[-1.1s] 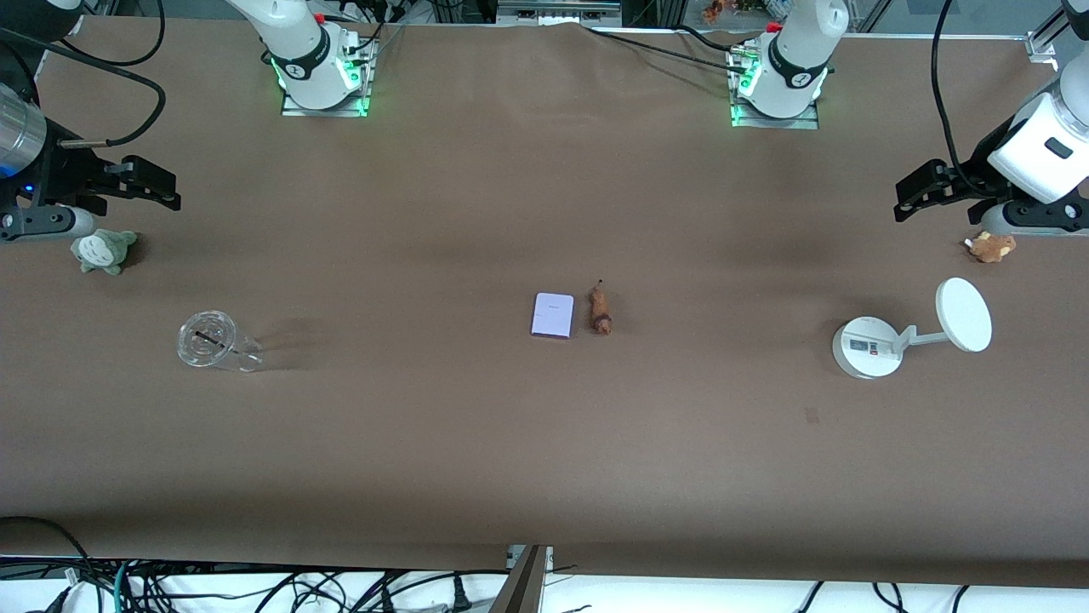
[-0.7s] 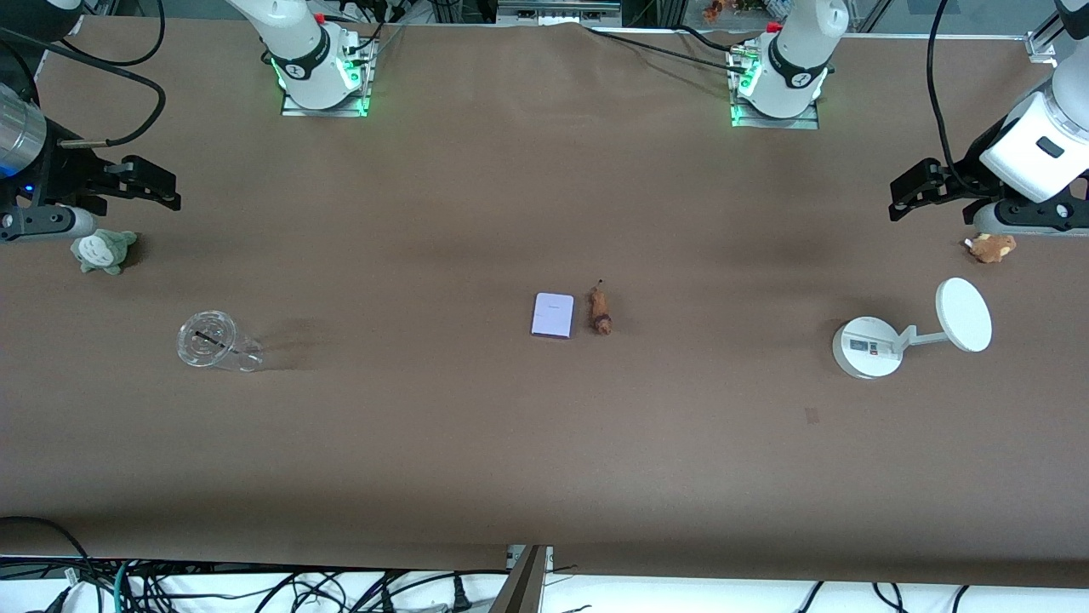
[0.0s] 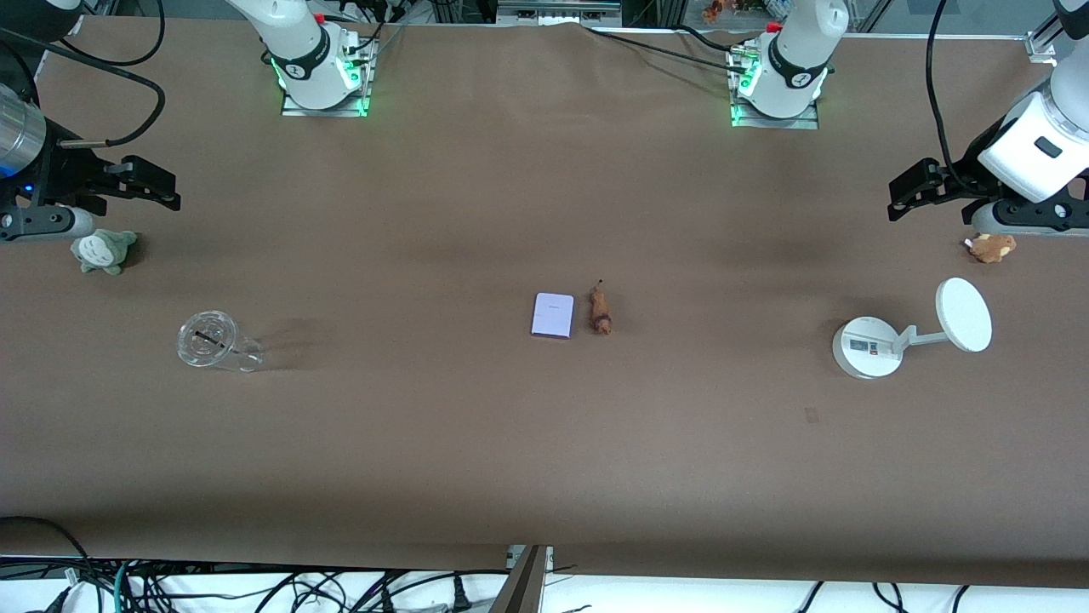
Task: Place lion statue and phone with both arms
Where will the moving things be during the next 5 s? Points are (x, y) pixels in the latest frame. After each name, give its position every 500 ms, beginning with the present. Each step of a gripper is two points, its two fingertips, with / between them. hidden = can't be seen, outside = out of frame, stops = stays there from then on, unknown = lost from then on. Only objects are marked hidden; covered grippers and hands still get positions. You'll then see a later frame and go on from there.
robot's left gripper: (893, 214)/(961, 216) (886, 213)/(954, 216) (867, 216)/(933, 221) (740, 256)/(798, 262) (620, 301)/(669, 295) (579, 312)/(624, 312) (580, 315)/(612, 315) (609, 323)/(627, 322) (758, 352)/(777, 352) (796, 351)/(814, 352) (795, 351)/(814, 351)
robot's right gripper: (109, 210)/(175, 205) (109, 212)/(176, 208) (126, 237)/(190, 232) (139, 257)/(200, 253) (188, 310)/(245, 308) (291, 333)/(344, 334) (365, 340)/(414, 344) (421, 335)/(468, 341) (490, 317)/(535, 324) (523, 310)/(567, 317) (530, 309)/(573, 315)

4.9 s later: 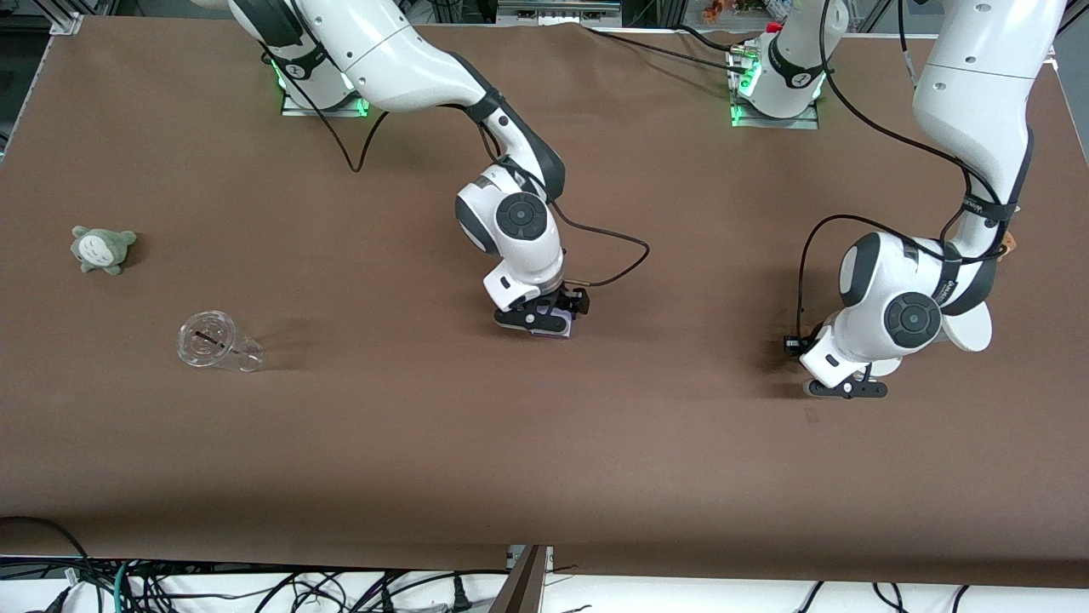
lavender folded phone: (553, 315) (553, 315) (552, 319) (530, 333) (468, 351) (400, 355) (332, 360) (316, 359) stops
robot's left gripper: (793, 350)/(811, 351) (799, 356)/(842, 357) (849, 314)/(909, 313) (894, 250)/(962, 246) (920, 238)/(987, 238) (909, 221)/(977, 222) stops
robot's right gripper: (530, 308)/(573, 315) (535, 310)/(578, 316) (538, 313)/(575, 318) (525, 329)/(562, 334) (426, 357)/(468, 359) (326, 365)/(367, 368) (298, 359)/(337, 362) (298, 354)/(337, 355) (289, 359)/(335, 358) (243, 366)/(297, 362) (152, 326)/(216, 320)

